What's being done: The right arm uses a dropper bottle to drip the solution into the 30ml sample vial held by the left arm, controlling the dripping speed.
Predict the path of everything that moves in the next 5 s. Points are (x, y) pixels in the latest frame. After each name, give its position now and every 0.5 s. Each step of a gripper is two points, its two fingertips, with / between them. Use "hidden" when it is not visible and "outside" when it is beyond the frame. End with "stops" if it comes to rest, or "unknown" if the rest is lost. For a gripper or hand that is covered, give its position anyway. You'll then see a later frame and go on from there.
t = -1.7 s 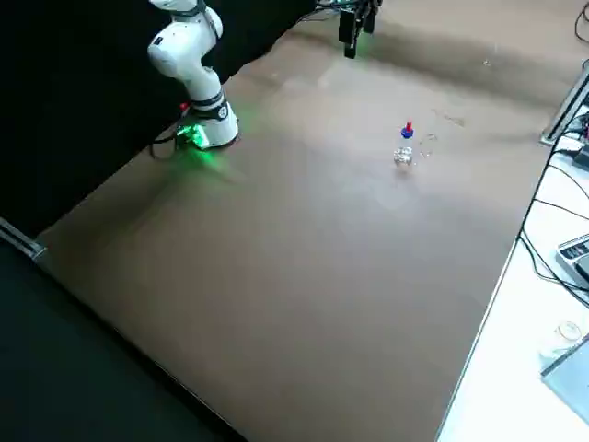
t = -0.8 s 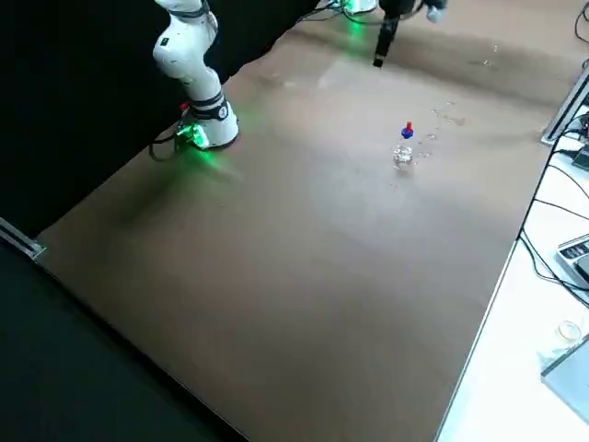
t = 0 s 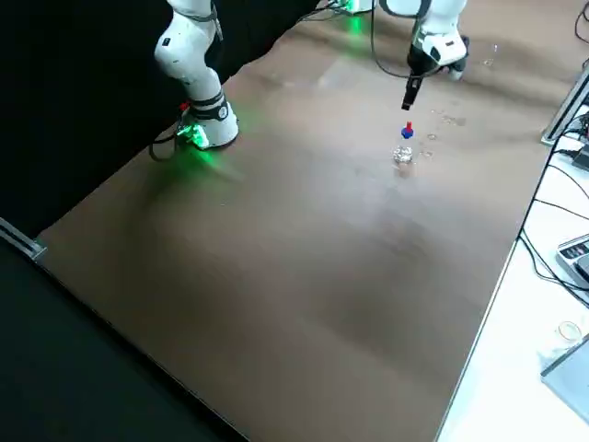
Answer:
left gripper: (405, 109)/(408, 104) (407, 129)/(409, 124) (407, 130)/(409, 125) (407, 130)/(409, 125) (407, 129)/(408, 125) (406, 127)/(408, 124) (406, 126)/(407, 123) stops
right gripper: outside (493, 0)/(517, 6) (491, 12)/(514, 18) (488, 24)/(511, 31) (486, 34)/(509, 41) (488, 35)/(511, 41) (483, 40)/(506, 47) (479, 45)/(501, 54) (475, 49)/(496, 59) (478, 53)/(496, 61) (480, 55)/(496, 62)

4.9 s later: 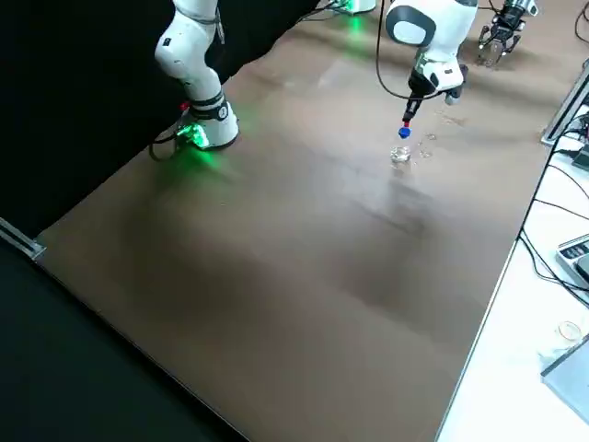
dropper with red bulb: (404, 133) (404, 133) (404, 133) (404, 130) (405, 124) (405, 118) (404, 112) (404, 102) (406, 89) (412, 75) (418, 61)
small clear sample vial: (491, 55) (491, 55) (491, 55) (491, 55) (490, 55) (488, 55) (481, 55) (467, 60) (453, 66) (448, 67) (443, 68)
left gripper: (405, 122)/(408, 119) (405, 122)/(408, 119) (405, 122)/(408, 120) (405, 119)/(408, 116) (405, 113)/(408, 110) (405, 107)/(408, 105) (404, 102)/(407, 99) (404, 92)/(407, 89) (406, 79)/(409, 76) (412, 65)/(415, 63) (418, 52)/(420, 49)
right gripper: (480, 55)/(496, 62) (481, 56)/(496, 61) (483, 56)/(495, 61) (484, 57)/(494, 62) (483, 59)/(493, 63) (481, 61)/(491, 64) (473, 61)/(483, 64) (459, 66)/(470, 69) (446, 72)/(456, 76) (440, 74)/(450, 78) (435, 76)/(445, 79)

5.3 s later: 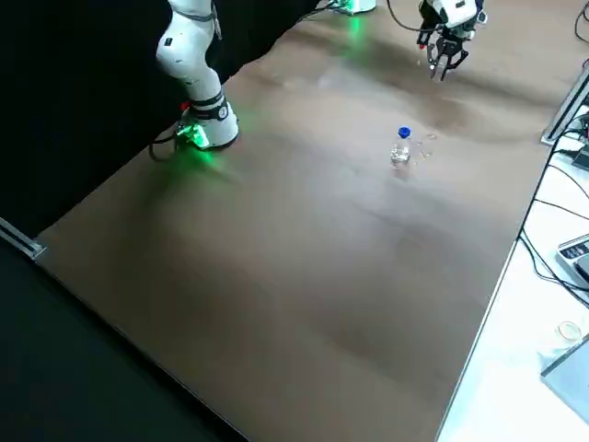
dropper with red bulb: (421, 53) (430, 42) (437, 37) (439, 41) (442, 45) (441, 49) (441, 52) (441, 52) (437, 57) (432, 65) (426, 73)
small clear sample vial: (440, 69) (440, 68) (440, 68) (440, 68) (441, 68) (441, 68) (442, 68) (442, 68) (451, 66) (463, 63) (475, 58)
left gripper: (421, 44)/(423, 41) (430, 34)/(433, 31) (437, 29)/(440, 27) (439, 34)/(442, 31) (442, 38)/(445, 35) (441, 41)/(444, 38) (441, 44)/(444, 41) (441, 44)/(444, 41) (436, 49)/(439, 46) (431, 55)/(434, 53) (425, 63)/(428, 60)
right gripper: (432, 77)/(442, 80) (432, 77)/(442, 80) (432, 77)/(442, 80) (432, 77)/(442, 80) (433, 77)/(443, 80) (433, 77)/(443, 80) (433, 77)/(444, 80) (433, 77)/(444, 80) (443, 75)/(453, 78) (454, 72)/(465, 75) (466, 67)/(477, 70)

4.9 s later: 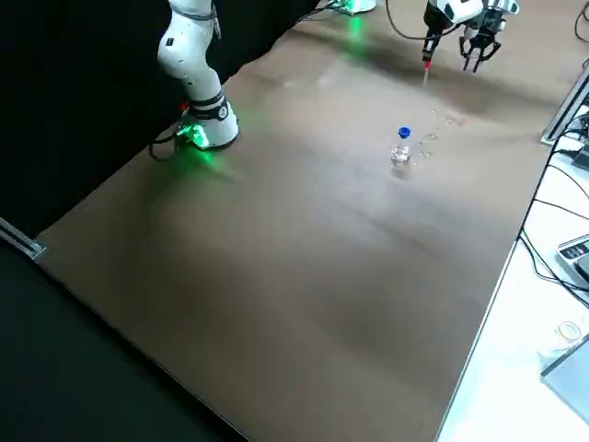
dropper with red bulb: (427, 71) (422, 86) (417, 97) (413, 104) (409, 110) (409, 113) (409, 116) (409, 118) (409, 120) (407, 126) (404, 131)
small clear sample vial: (473, 60) (491, 46) (501, 39) (498, 42) (495, 45) stops
left gripper: (426, 61)/(429, 58) (421, 75)/(424, 72) (417, 87)/(420, 84) (413, 93)/(416, 91) (410, 100)/(411, 98) (410, 103)/(412, 101) (410, 106)/(413, 104) (410, 109)/(413, 106) (410, 110)/(412, 108) (402, 90)/(406, 84) (395, 70)/(401, 61)
right gripper: (464, 69)/(475, 72) (483, 55)/(493, 58) (493, 47)/(503, 50) (491, 48)/(501, 51) (489, 50)/(499, 52) (493, 34)/(508, 37) (497, 17)/(517, 22) (501, 5)/(524, 10) outside outside outside

